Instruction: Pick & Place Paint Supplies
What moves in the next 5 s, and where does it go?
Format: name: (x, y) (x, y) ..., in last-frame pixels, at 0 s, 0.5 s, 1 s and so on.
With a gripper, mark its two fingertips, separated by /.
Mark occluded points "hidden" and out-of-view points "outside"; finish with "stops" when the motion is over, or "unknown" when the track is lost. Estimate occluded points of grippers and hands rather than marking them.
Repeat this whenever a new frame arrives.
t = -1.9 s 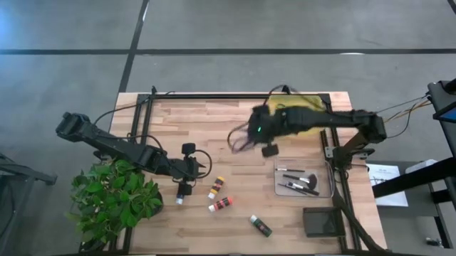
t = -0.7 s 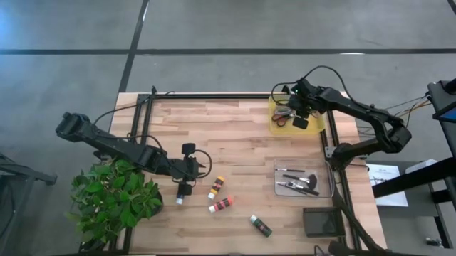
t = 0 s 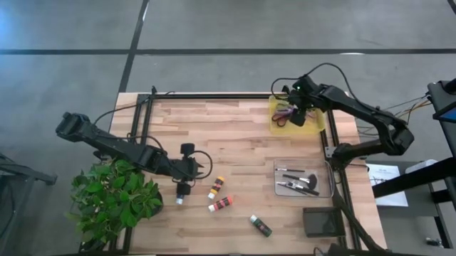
orange paint bottle: (221, 204) (221, 204) (221, 204) (221, 204) (221, 204) (221, 204) (221, 204) (221, 204) (222, 197) (225, 181) (225, 165)
robot's left gripper: (203, 167)/(203, 173) (202, 172)/(201, 177) (211, 185)/(209, 190) (213, 193)/(212, 198) (212, 200)/(210, 205) (213, 209)/(212, 214) (214, 206)/(212, 214) (213, 202)/(211, 216) (213, 201)/(213, 210) (218, 200)/(216, 206) (222, 156)/(219, 160)
robot's right gripper: (294, 110)/(298, 102) (281, 123)/(283, 113) (278, 136)/(279, 125) (275, 137)/(276, 127) stops

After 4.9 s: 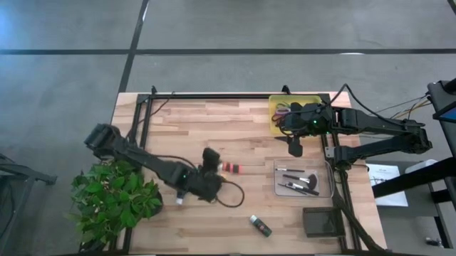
orange paint bottle: (227, 168) (215, 155) (204, 146) (202, 149) (199, 152) (198, 154) hidden hidden (200, 154) stops
robot's left gripper: (222, 163)/(220, 168) (216, 139)/(212, 140) (205, 140)/(200, 139) (199, 148)/(194, 147) (194, 148)/(189, 148) (201, 144)/(191, 144) (199, 134)/(190, 135) (211, 149)/(210, 163) (204, 159)/(203, 173) (198, 150)/(197, 163) (196, 154)/(195, 166)

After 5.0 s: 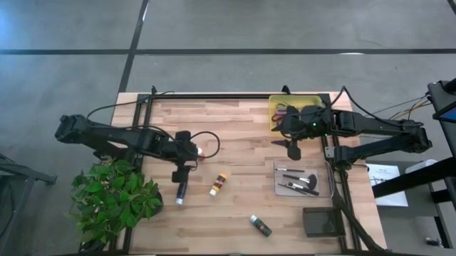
robot's left gripper: (196, 154)/(195, 166) (190, 149)/(190, 162) (177, 138)/(179, 150) (170, 135)/(172, 148) stops
robot's right gripper: (271, 142)/(271, 131) (257, 148)/(256, 137) (218, 156)/(216, 145) (203, 156)/(200, 145) (197, 154)/(196, 143) stops

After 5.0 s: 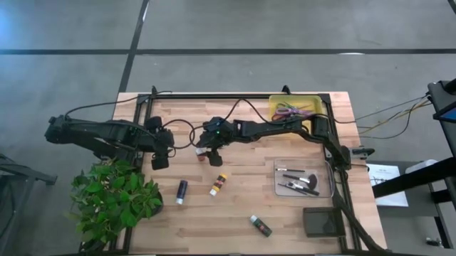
orange paint bottle: (200, 154) (202, 153) (203, 152) (211, 154) (249, 168) (286, 183) (300, 206) (310, 219) (314, 214) stops
robot's left gripper: (170, 136)/(172, 149) (170, 137)/(172, 149) (170, 137)/(172, 149) (173, 136)/(175, 148) (190, 130)/(192, 143) (194, 128)/(196, 142) stops
robot's right gripper: (198, 155)/(196, 145) (196, 155)/(195, 145) (196, 152)/(196, 147) (201, 152)/(201, 147) (243, 167)/(243, 162) (285, 182)/(285, 177) (300, 210)/(300, 204) (313, 220)/(314, 214) (314, 212)/(316, 207) (313, 207)/(315, 203) (312, 212)/(314, 208)

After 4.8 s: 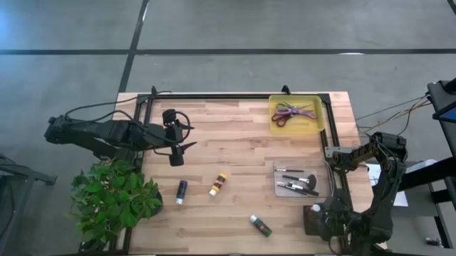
orange paint bottle: (313, 212) (313, 217) (313, 222) stops
robot's right gripper: (312, 210)/(315, 205) (311, 215)/(313, 210) (311, 220)/(315, 210) (311, 218)/(315, 208) (303, 207)/(307, 196) (271, 210)/(273, 198) (258, 224)/(260, 213) (252, 230)/(254, 219) (251, 222)/(253, 212) (254, 224)/(256, 214) (252, 220)/(255, 210)

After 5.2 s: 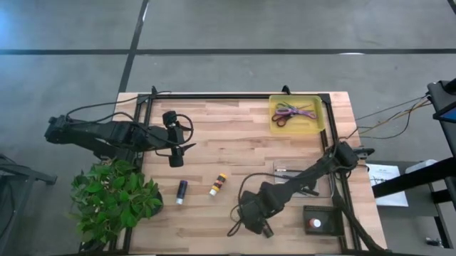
green paint bottle: (264, 226) (265, 226) (265, 227) (264, 227) hidden (266, 224) (266, 224) (262, 227) (253, 228) (248, 215) (246, 206)
robot's left gripper: (193, 129)/(195, 143) (193, 130)/(195, 143) (193, 130)/(195, 144) (193, 130)/(194, 144) (192, 130)/(194, 144) (192, 132)/(193, 145) (192, 133)/(193, 146) (193, 136)/(193, 149) (201, 191)/(193, 202) (221, 192)/(216, 203) (237, 205)/(230, 215)
robot's right gripper: (255, 216)/(259, 206) (256, 222)/(261, 213) (260, 220)/(265, 211) (254, 225)/(260, 216) (263, 239)/(270, 231) (266, 235)/(273, 227) (264, 233)/(271, 224) (264, 233)/(267, 228) (252, 236)/(254, 229) (245, 216)/(246, 209) (246, 208)/(247, 201)

